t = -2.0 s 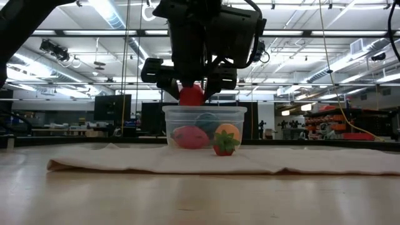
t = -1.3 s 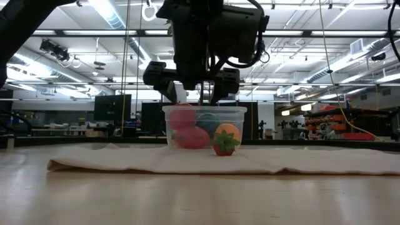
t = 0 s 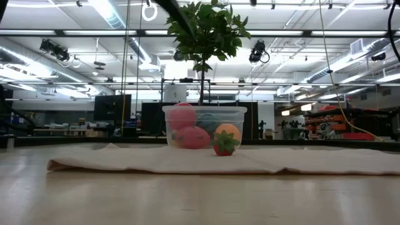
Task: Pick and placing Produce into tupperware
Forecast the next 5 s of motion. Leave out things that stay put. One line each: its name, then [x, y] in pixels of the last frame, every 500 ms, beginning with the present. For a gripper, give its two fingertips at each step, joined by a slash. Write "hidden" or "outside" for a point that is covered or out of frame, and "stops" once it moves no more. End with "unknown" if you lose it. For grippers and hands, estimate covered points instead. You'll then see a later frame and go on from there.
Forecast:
robot's left gripper: [194, 35]/[252, 6] [209, 79]/[265, 59] [197, 102]/[250, 93] [200, 114]/[251, 106] [198, 114]/[246, 108] [200, 134]/[249, 130] [197, 142]/[246, 140] [195, 142]/[244, 140] [200, 142]/[242, 140] [204, 153]/[248, 151] [207, 153]/[246, 151]
robot's right gripper: outside outside outside outside/[399, 14] stops

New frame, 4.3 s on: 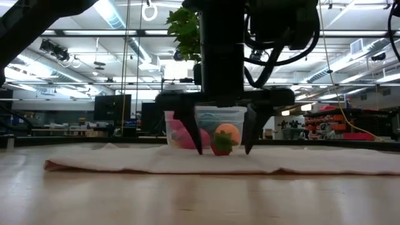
toy strawberry: [223, 144] [224, 144] [224, 144] [227, 144] [227, 144] [235, 144] [243, 143] stops
robot's left gripper: [202, 154]/[246, 153] [206, 153]/[247, 151] [210, 153]/[243, 151] [215, 152]/[238, 151] [215, 152]/[238, 151] [222, 127]/[244, 124] [248, 86]/[262, 81] [245, 91]/[266, 86] [246, 62]/[265, 56] outside outside

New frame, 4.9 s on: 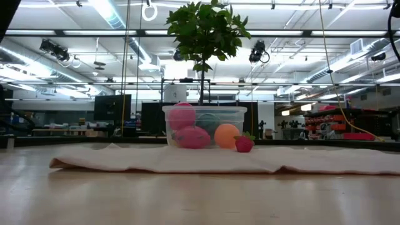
robot's right gripper: outside/[399, 15] outside outside [350, 47]/[344, 68] [261, 84]/[271, 95] [255, 103]/[271, 106] [258, 128]/[273, 131] [246, 137]/[260, 137] [240, 139]/[257, 137] [235, 139]/[252, 138] [235, 147]/[252, 147]

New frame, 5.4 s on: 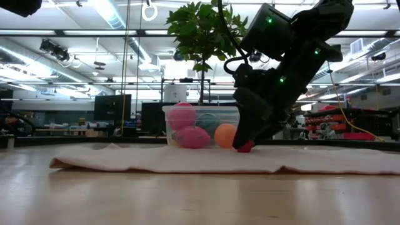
toy strawberry: [244, 143] [245, 143] [238, 138] [231, 117] [200, 74] [198, 72] [212, 91] [213, 93] [210, 90] [205, 92] [201, 94]
robot's right gripper: [236, 147]/[250, 147] [239, 148]/[249, 148] [233, 141]/[241, 142] [228, 124]/[234, 129] [185, 55]/[193, 63] [185, 70]/[195, 76] [208, 93]/[220, 99] [211, 97]/[223, 103] [208, 86]/[219, 91] [199, 93]/[211, 99] [192, 95]/[204, 99]

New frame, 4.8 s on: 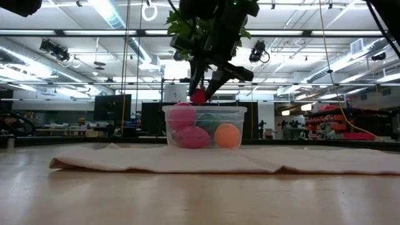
toy strawberry: [198, 96] [208, 95] [215, 95] [214, 98] [212, 110] [211, 122] [210, 127] stops
robot's left gripper: outside outside outside outside outside outside outside outside outside outside [105, 5]/[105, 5]
robot's right gripper: [192, 95]/[204, 100] [198, 93]/[210, 98] [211, 97]/[223, 100] [205, 95]/[223, 100] [203, 94]/[224, 100] [214, 89]/[215, 89] [244, 48]/[244, 48] [242, 45]/[242, 45] [261, 29]/[261, 29] [290, 4]/[290, 4] [293, 3]/[293, 3]

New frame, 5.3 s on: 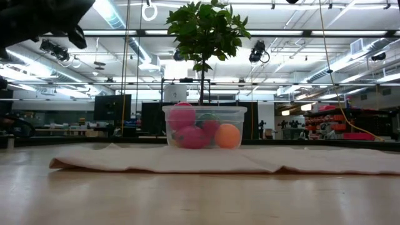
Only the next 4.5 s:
robot's left gripper: outside [103, 40]/[102, 39] [101, 58]/[101, 58] [101, 59]/[101, 58] [101, 60]/[101, 60] [101, 61]/[101, 61] [102, 65]/[102, 64] [103, 65]/[102, 64] [105, 58]/[104, 56] [104, 56]/[104, 55]
robot's right gripper: [293, 3]/[293, 3] [290, 3]/[290, 3] outside outside outside outside outside outside outside outside

